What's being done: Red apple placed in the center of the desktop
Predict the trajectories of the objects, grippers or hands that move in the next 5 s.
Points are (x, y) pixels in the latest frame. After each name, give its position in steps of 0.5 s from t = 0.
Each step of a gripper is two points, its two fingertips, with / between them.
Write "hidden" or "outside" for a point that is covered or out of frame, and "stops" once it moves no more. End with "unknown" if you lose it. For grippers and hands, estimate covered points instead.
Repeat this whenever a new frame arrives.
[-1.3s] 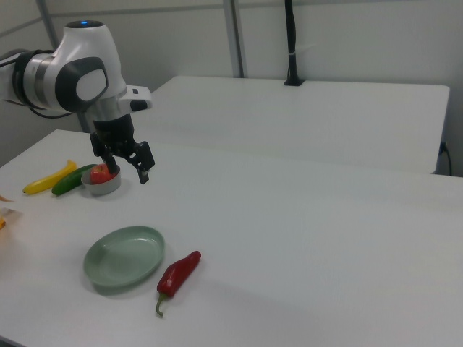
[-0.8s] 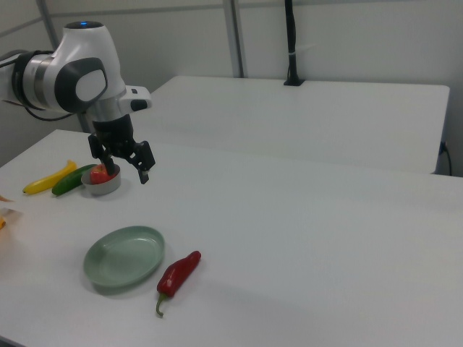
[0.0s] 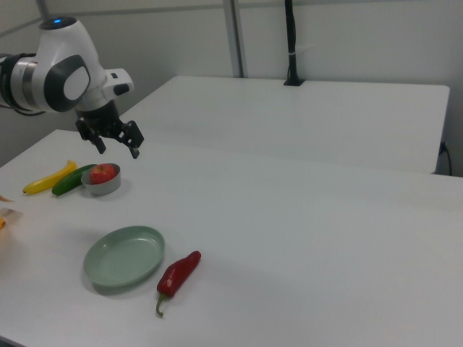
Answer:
red apple: (103, 176) (103, 176) (103, 176) (103, 176) (103, 176) (103, 176) (104, 159) (105, 142) (115, 135) (156, 166) (188, 194)
gripper: (134, 156)/(103, 152) (123, 141)/(94, 137) (111, 150)/(85, 146) (111, 162)/(87, 159) (110, 168)/(86, 166) (111, 172)/(87, 172) (110, 174)/(92, 175) (108, 156)/(90, 155) (118, 127)/(99, 126) (161, 160)/(144, 160) (201, 196)/(183, 194)

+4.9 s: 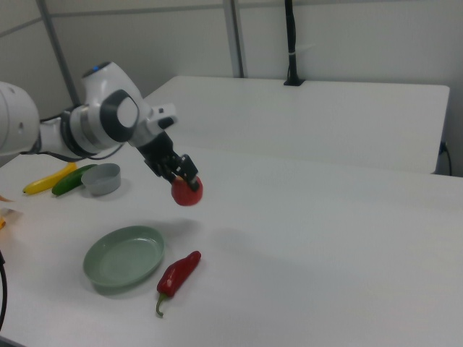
red apple: (187, 190) (194, 208) (196, 212) (197, 214) stops
gripper: (195, 188)/(178, 186) (203, 209)/(186, 207) (204, 210)/(187, 208) (209, 210)/(189, 207) (211, 207)/(188, 204) (202, 180)/(179, 175) (130, 156)/(107, 147) (125, 167)/(99, 159) (137, 172)/(110, 163) (145, 172)/(119, 161) (147, 172)/(119, 164)

